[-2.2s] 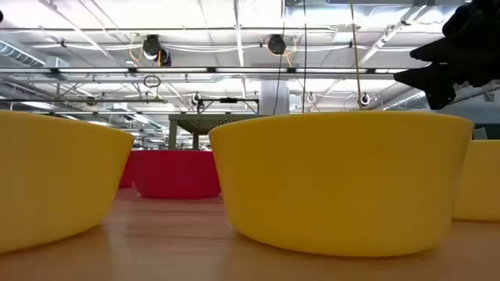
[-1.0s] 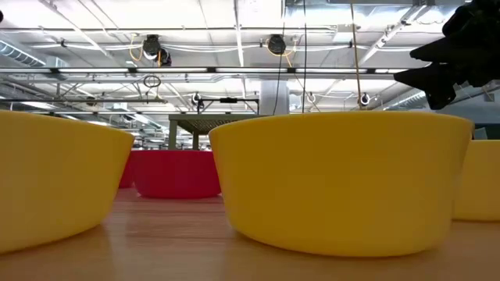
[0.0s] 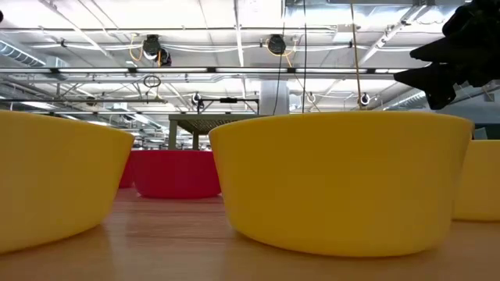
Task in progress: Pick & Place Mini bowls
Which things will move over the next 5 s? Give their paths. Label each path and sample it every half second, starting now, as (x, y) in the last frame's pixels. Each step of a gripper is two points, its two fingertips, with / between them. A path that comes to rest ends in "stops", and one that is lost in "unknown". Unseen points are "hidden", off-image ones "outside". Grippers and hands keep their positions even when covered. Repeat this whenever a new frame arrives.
robot's right gripper: (413, 65)/(400, 81) (413, 65)/(400, 81) (413, 65)/(400, 81) (411, 45)/(397, 66) (410, 38)/(397, 62) (410, 35)/(397, 58) (423, 6)/(403, 34) (402, 0)/(390, 25) (366, 38)/(364, 52) (376, 91)/(380, 100) (414, 136)/(417, 136)

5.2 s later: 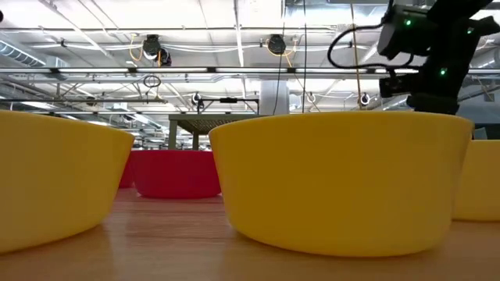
red mini bowl: hidden hidden hidden hidden (321, 84) (307, 101) (300, 108) (300, 104) (298, 104) (295, 106) (293, 107)
robot's right gripper: (413, 145)/(414, 141) (411, 157)/(410, 153) (409, 154)/(409, 154) (357, 90)/(357, 90) (312, 86)/(312, 86) (300, 99)/(300, 99) (293, 104)/(293, 104) (295, 94)/(295, 94) (297, 99)/(297, 99) (294, 98)/(296, 98) (291, 76)/(295, 76)

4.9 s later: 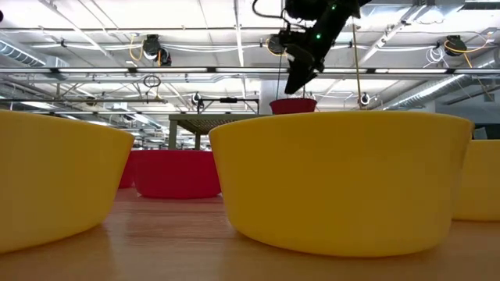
red mini bowl: hidden hidden hidden hidden hidden hidden (443, 118) (389, 94) (334, 70) (301, 66) (298, 85)
robot's right gripper: (290, 85)/(293, 85) (324, 53)/(327, 59) (425, 103)/(429, 112) (463, 130)/(467, 136) (481, 162)/(486, 163) (488, 158)/(489, 158) (405, 92)/(405, 93) (320, 18)/(320, 19) (299, 24)/(299, 24) (290, 57)/(290, 57) (289, 82)/(289, 82)

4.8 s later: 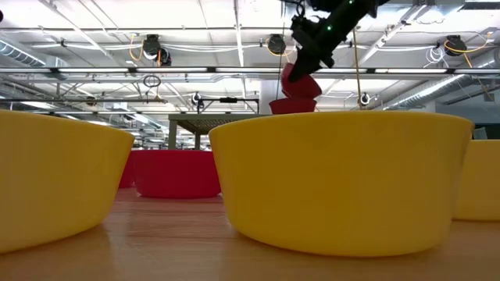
red mini bowl: (300, 83) (295, 87) (294, 89) (293, 91) (294, 102) stops
robot's left gripper: outside outside outside outside outside outside outside outside outside (121, 16)/(117, 6) (139, 71)/(142, 69)
robot's right gripper: (291, 76)/(291, 76) (287, 81)/(287, 81) (285, 80)/(287, 80) (285, 80)/(287, 80) (279, 66)/(283, 68) (287, 4)/(286, 11) outside outside outside outside outside

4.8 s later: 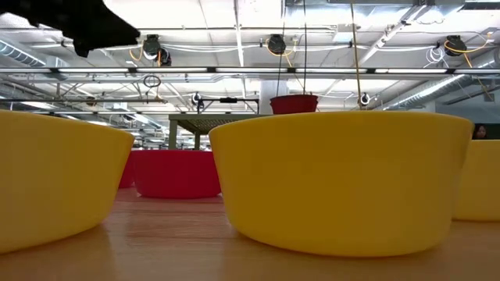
red mini bowl: hidden hidden hidden hidden hidden hidden (144, 138) (173, 117) (203, 96) (202, 103) (205, 103)
robot's left gripper: (139, 42)/(141, 37) (132, 104)/(137, 102) (125, 141)/(130, 143) (133, 155)/(137, 157) (132, 164)/(135, 167) (132, 168)/(132, 168) (162, 100)/(162, 100) (203, 63)/(203, 63) (210, 92)/(210, 92) (209, 101)/(209, 101) (212, 100)/(213, 101)

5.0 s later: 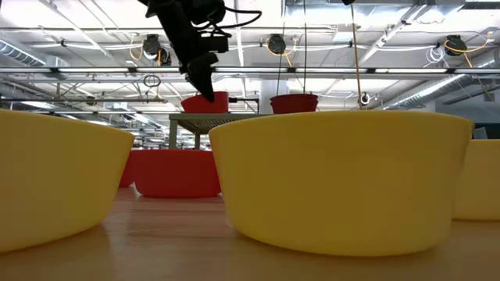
yellow mini bowl: hidden hidden hidden hidden hidden hidden hidden hidden (326, 70) (298, 83) (280, 90)
robot's left gripper: (212, 100)/(213, 101) (213, 101)/(214, 101) (212, 100)/(214, 101) (218, 64)/(220, 63) (223, 15)/(222, 7) outside outside outside outside outside outside
robot's right gripper: outside outside outside outside/(327, 1) (381, 81)/(377, 88) (398, 143)/(390, 143) (394, 164)/(388, 161) (380, 166)/(380, 166) (324, 76)/(324, 76) (286, 80)/(286, 80) (260, 90)/(260, 90)

